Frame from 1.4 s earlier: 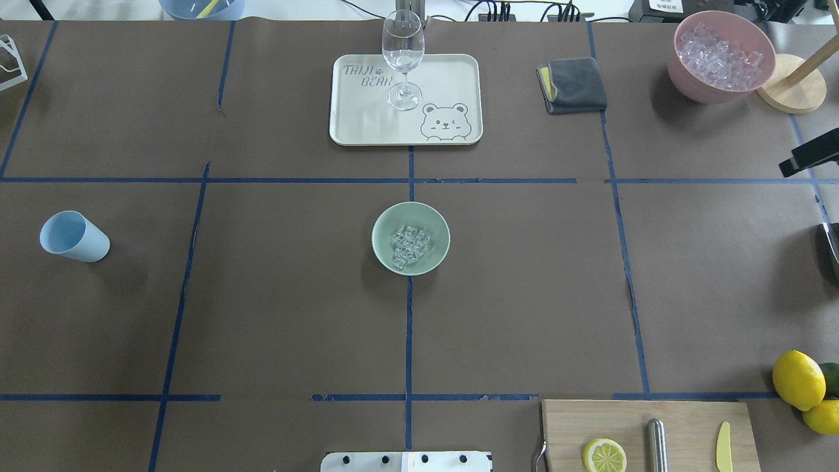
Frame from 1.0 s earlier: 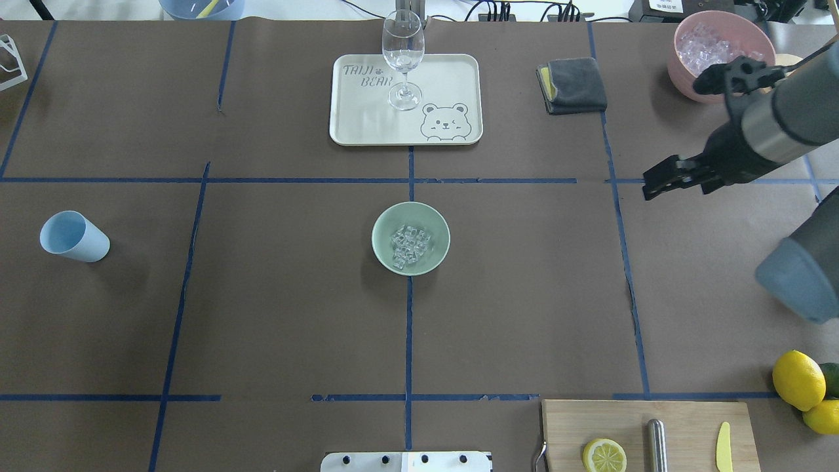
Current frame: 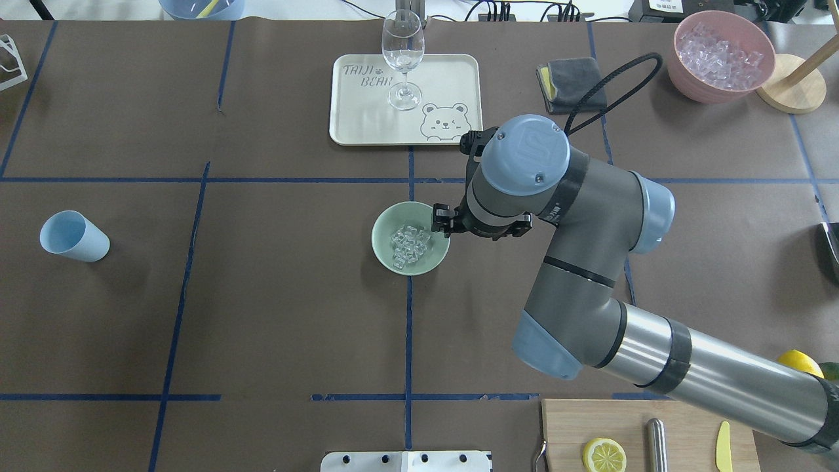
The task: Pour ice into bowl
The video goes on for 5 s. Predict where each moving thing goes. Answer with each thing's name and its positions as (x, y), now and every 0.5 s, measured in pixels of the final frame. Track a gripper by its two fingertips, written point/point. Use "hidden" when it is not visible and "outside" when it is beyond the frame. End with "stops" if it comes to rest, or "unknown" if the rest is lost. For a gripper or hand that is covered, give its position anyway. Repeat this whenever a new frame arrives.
green bowl with ice cubes: (410, 239) (409, 240) (407, 241) (405, 243) (424, 228) (492, 227) (591, 236) (681, 245) (691, 254) stops
robot's right gripper: (448, 233)/(493, 236) (431, 240)/(470, 242) (432, 246)/(463, 247) (437, 247)/(443, 247) (448, 237)/(450, 237) (511, 214)/(513, 214) (619, 211)/(621, 211) (705, 244)/(707, 244) (714, 252)/(716, 252) (705, 251)/(719, 249) (713, 225)/(755, 222)

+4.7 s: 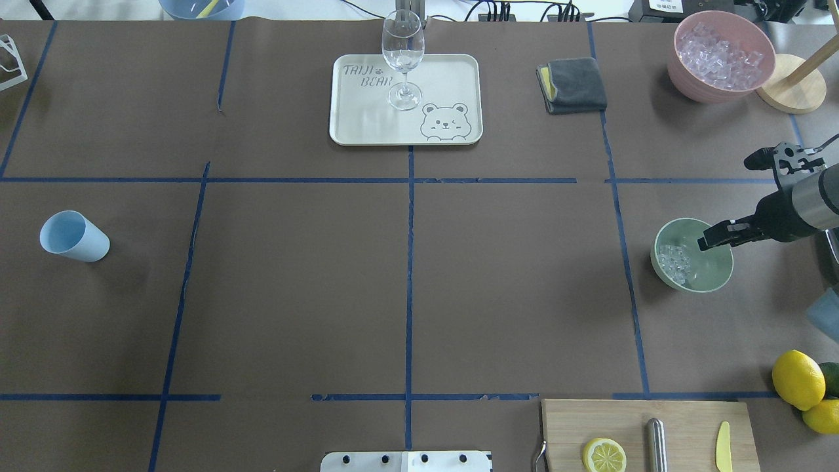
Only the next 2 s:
robot's right gripper: (700, 245)/(726, 242) (729, 217)/(773, 214) outside outside outside

